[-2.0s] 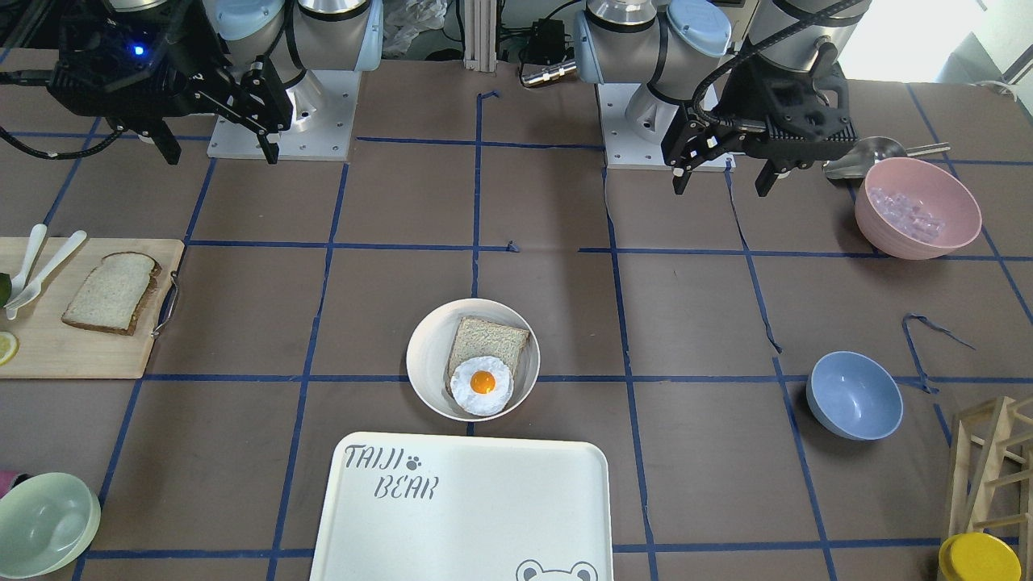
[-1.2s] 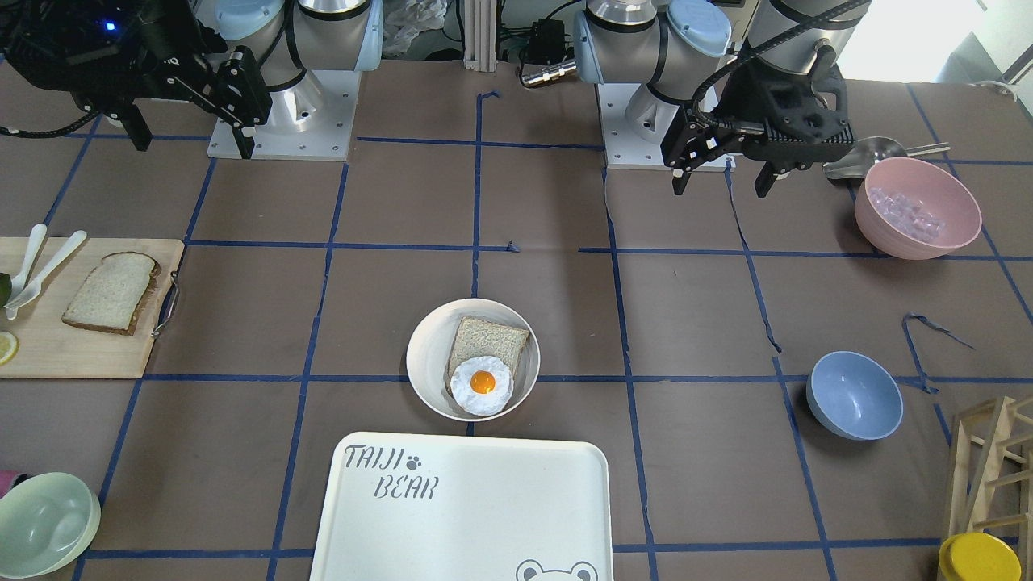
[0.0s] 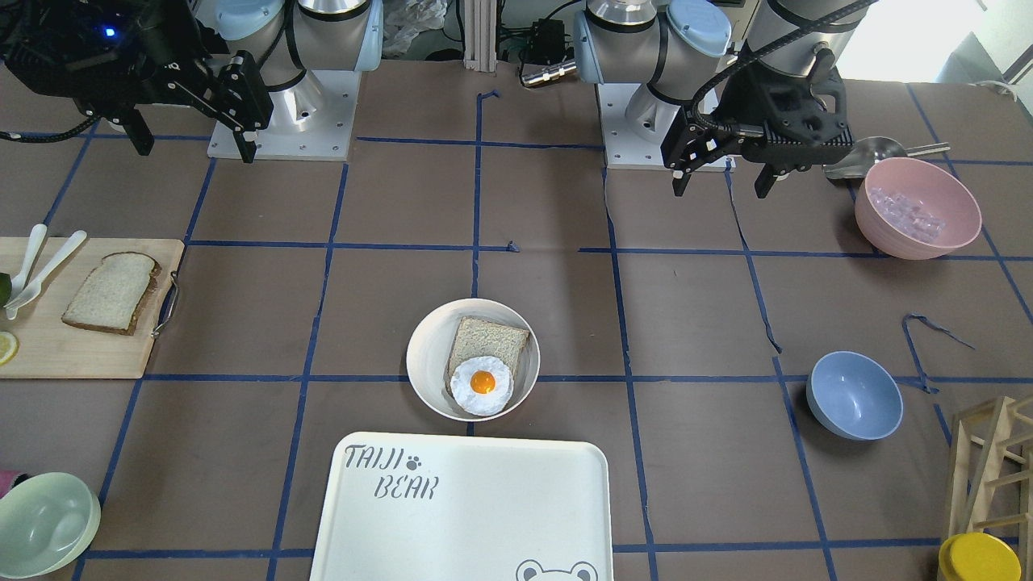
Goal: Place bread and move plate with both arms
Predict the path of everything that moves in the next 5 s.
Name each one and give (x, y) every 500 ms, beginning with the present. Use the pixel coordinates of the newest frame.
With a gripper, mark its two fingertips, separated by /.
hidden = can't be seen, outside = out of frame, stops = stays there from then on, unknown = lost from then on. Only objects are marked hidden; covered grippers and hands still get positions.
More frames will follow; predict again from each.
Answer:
robot's right gripper: (248, 157)/(153, 150) (254, 165)/(160, 160) (231, 213)/(139, 205) (146, 270)/(76, 248) (153, 292)/(98, 271) (164, 297)/(110, 278) (162, 306)/(113, 288) (155, 309)/(118, 296) (146, 304)/(127, 297) (141, 299)/(135, 297) (132, 294)/(126, 291)

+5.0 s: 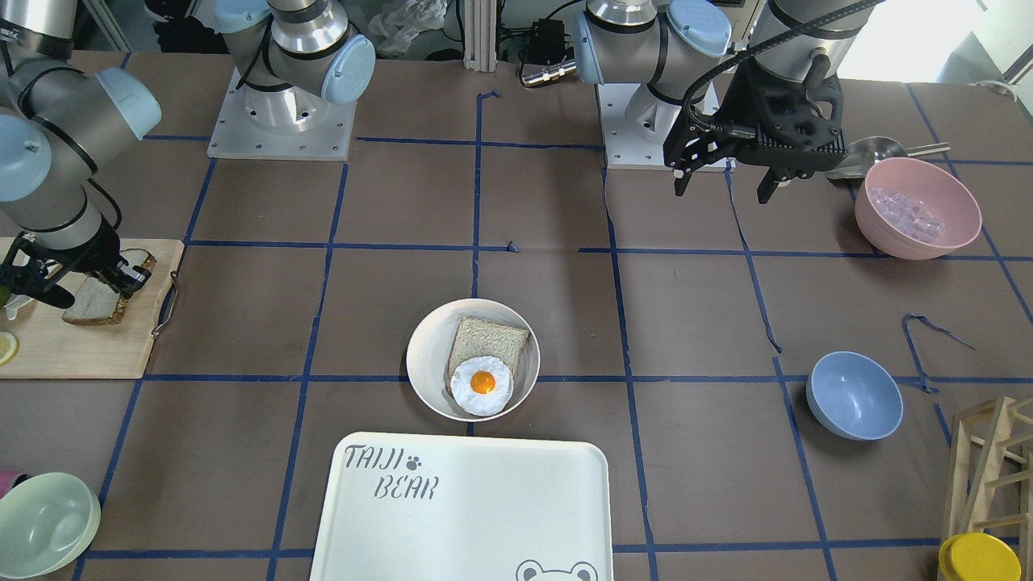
plain bread slice: (107, 290) (131, 299) (155, 308) (269, 329) (385, 351) (489, 369) (487, 361) stops
robot's left gripper: (756, 199)/(680, 192) (756, 199)/(680, 192) (755, 199)/(679, 192) (754, 208)/(678, 202) (748, 214)/(674, 208) (745, 218)/(672, 213) (746, 219)/(672, 215) (746, 220)/(672, 215) (748, 220)/(674, 216) (750, 225)/(676, 221) (735, 262)/(664, 258)
robot's right gripper: (131, 293)/(125, 290) (111, 277)/(106, 275) (187, 288)/(181, 286) (363, 326)/(358, 325) (478, 346)/(473, 345) (521, 361)/(516, 360) (515, 350)/(510, 348) (515, 348)/(511, 347) (532, 351)/(486, 336) (444, 335)/(375, 319) (344, 298)/(266, 288)

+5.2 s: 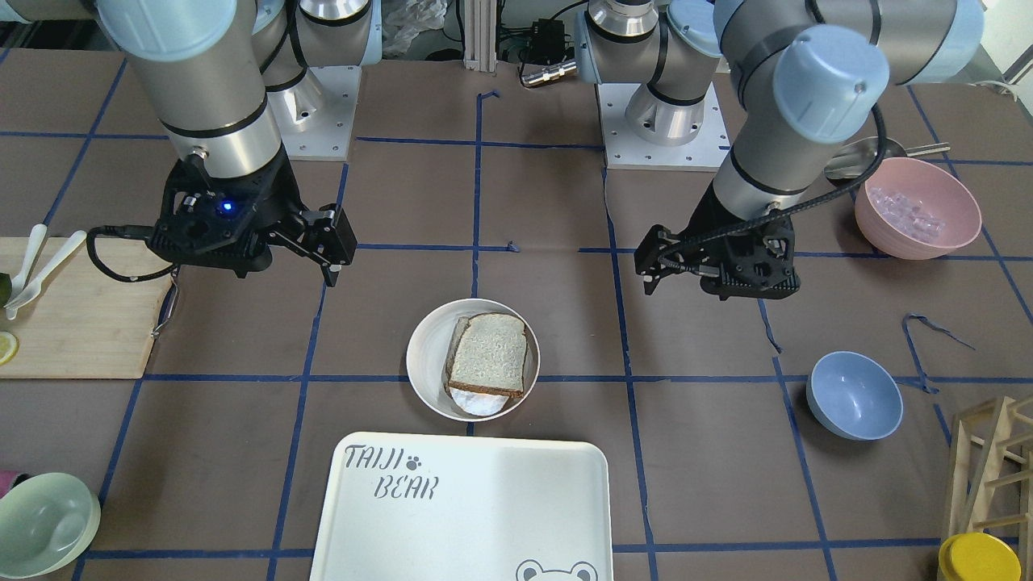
plain bread slice: (489, 355) (489, 355) (489, 355) (488, 355) (486, 354) (484, 355) (481, 357) (478, 359) (479, 399) (481, 448) (466, 482)
round white plate: (473, 360) (473, 360) (473, 360) (473, 360) (473, 360) (471, 363) (468, 368) (465, 373) (467, 413) (469, 461) (456, 492)
egg-topped bread slice: (486, 353) (486, 353) (486, 353) (485, 353) (485, 353) (482, 357) (479, 362) (475, 367) (476, 407) (477, 455) (463, 488)
fried egg: (481, 384) (481, 384) (481, 384) (481, 384) (481, 384) (481, 388) (481, 394) (481, 401) (480, 444) (478, 497) (467, 529)
robot's left gripper: (717, 291)/(649, 287) (641, 337)/(589, 333) (594, 358)/(552, 354) (571, 372)/(537, 368) (559, 374)/(525, 369) (547, 374)/(531, 372) (535, 373)/(532, 372) (530, 369)/(528, 369) (552, 390)/(549, 390) (551, 459)/(548, 458) (539, 526)/(536, 525)
robot's right gripper: (332, 281)/(251, 272) (301, 222)/(215, 211) (298, 212)/(210, 201) (298, 215)/(212, 204) (293, 214)/(205, 201) (278, 211)/(185, 200) (274, 217)/(179, 208) (270, 220)/(175, 211) (267, 218)/(172, 210) (280, 217)/(185, 210) (280, 216)/(185, 210)

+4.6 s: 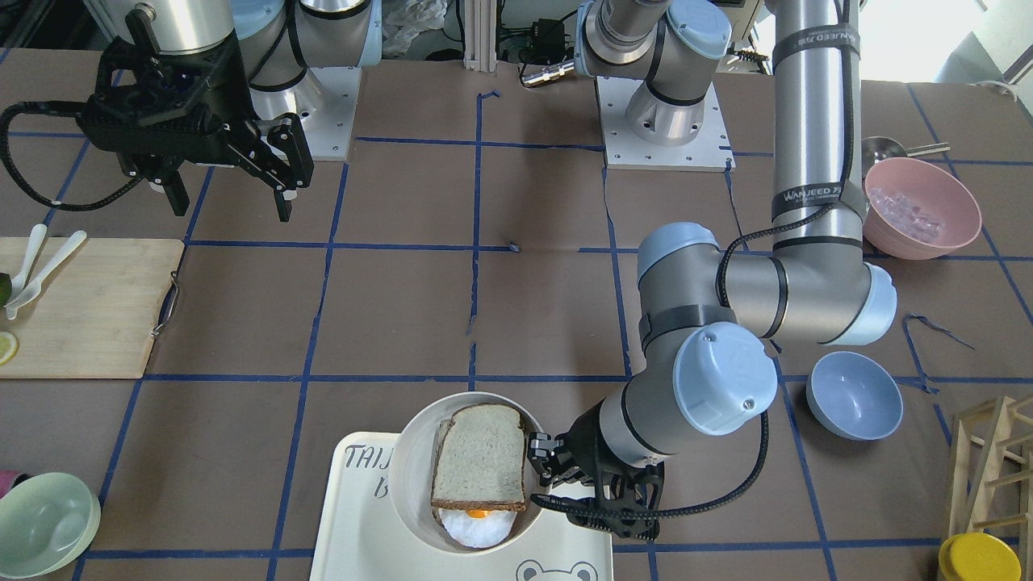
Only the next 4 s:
plain bread slice: (481, 458) (463, 489) (444, 519) stops
round white plate: (470, 471) (453, 498) (436, 524) stops
egg-topped bread slice: (478, 465) (459, 494) (441, 522) stops
fried egg: (478, 508) (464, 534) (450, 560) stops
robot's left gripper: (548, 476)/(545, 475) (537, 533)/(534, 532) (520, 543)/(511, 540) (560, 533)/(505, 515) (659, 458)/(586, 443) (733, 339)/(652, 329) (725, 244)/(648, 237) (717, 221)/(644, 216) (732, 218)/(660, 215)
robot's right gripper: (282, 216)/(188, 211) (279, 215)/(185, 210) (269, 216)/(174, 208) (265, 221)/(166, 215) (269, 225)/(172, 224) (290, 218)/(197, 224) (287, 211)/(196, 215) (283, 214)/(192, 217) (280, 211)/(187, 214)

